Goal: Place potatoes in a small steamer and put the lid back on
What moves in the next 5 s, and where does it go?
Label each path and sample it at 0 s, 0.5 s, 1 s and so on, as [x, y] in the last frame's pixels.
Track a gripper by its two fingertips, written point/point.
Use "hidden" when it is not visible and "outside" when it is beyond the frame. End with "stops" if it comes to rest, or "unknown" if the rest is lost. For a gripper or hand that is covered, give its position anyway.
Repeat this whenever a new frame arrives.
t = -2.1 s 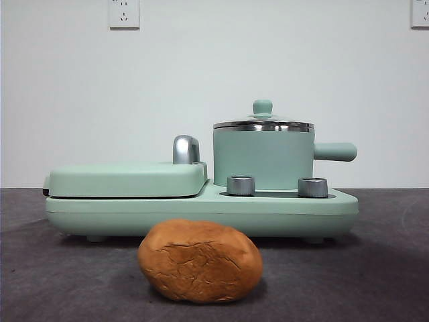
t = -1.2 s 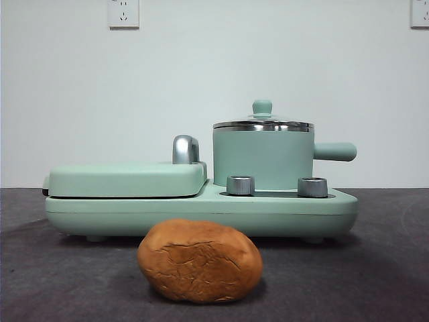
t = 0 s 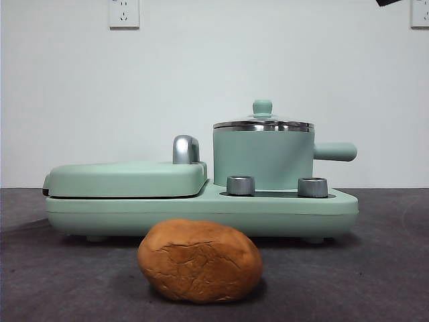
glass lid with green knob: [263, 119] [263, 119] [263, 119] [263, 119] [263, 119] [263, 119] [263, 119] [263, 119] [257, 110] [228, 67] [187, 10]
left gripper: outside outside [148, 5]/[171, 0] [206, 46]/[229, 35] [244, 83]/[267, 75] [261, 107]/[278, 103] [268, 113]/[278, 112] [272, 113]/[278, 111] [266, 102]/[271, 101] [247, 71]/[253, 68] outside
right gripper: [378, 3]/[382, 5] [368, 7]/[388, 6] [365, 7]/[392, 7] stops

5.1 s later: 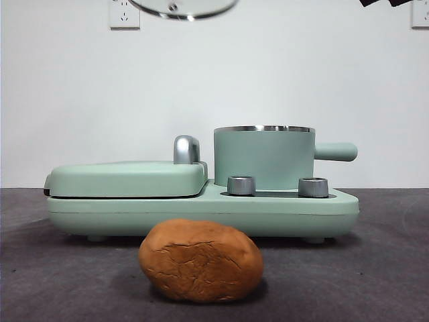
glass lid with green knob: [182, 3] [137, 5] [86, 12] [49, 9] stops
brown potato: [200, 260] [200, 260] [200, 260] [200, 260] [200, 260] [200, 260] [198, 252] [255, 62] [277, 37] [267, 86] [265, 125]
right gripper: [363, 4]/[391, 4] [352, 2]/[377, 5] [340, 2]/[363, 7] [283, 51]/[299, 63] [219, 166]/[239, 160] [194, 249]/[223, 237] [190, 256]/[220, 241] [239, 50]/[278, 54] [262, 25]/[299, 32] [254, 81]/[284, 80] [252, 125]/[277, 122]

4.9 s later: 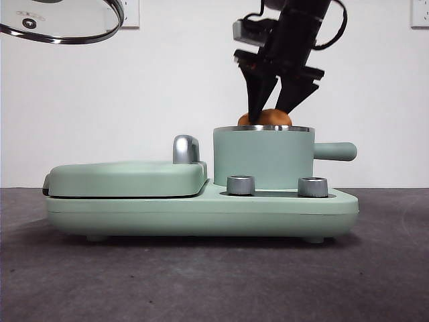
glass lid with green knob: [46, 10] [46, 10] [46, 10] [49, 5] [56, 5] [89, 12] [160, 41] [222, 73] [247, 92] [256, 108] [259, 113]
left gripper: outside outside outside outside outside outside [206, 42]/[214, 38] [231, 57]/[237, 54] [255, 80]/[261, 77] [265, 100]/[271, 98] [269, 106]/[275, 104]
right gripper: [253, 123]/[278, 119] [251, 143]/[271, 141] [250, 55]/[285, 61] outside outside outside outside outside outside outside outside

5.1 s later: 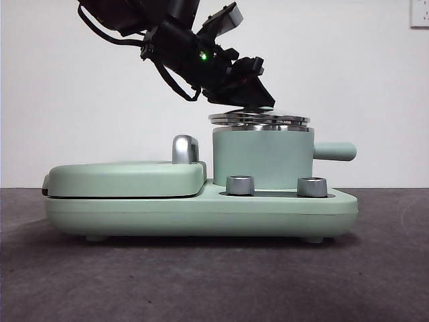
left gripper: [269, 106]/[275, 104] [273, 109]/[279, 107] [273, 112]/[280, 110] [269, 112]/[283, 109] [248, 94]/[275, 85] [211, 52]/[240, 31] [133, 49]/[162, 22] [31, 48]/[66, 15] [5, 50]/[20, 16] [0, 52]/[1, 19] outside

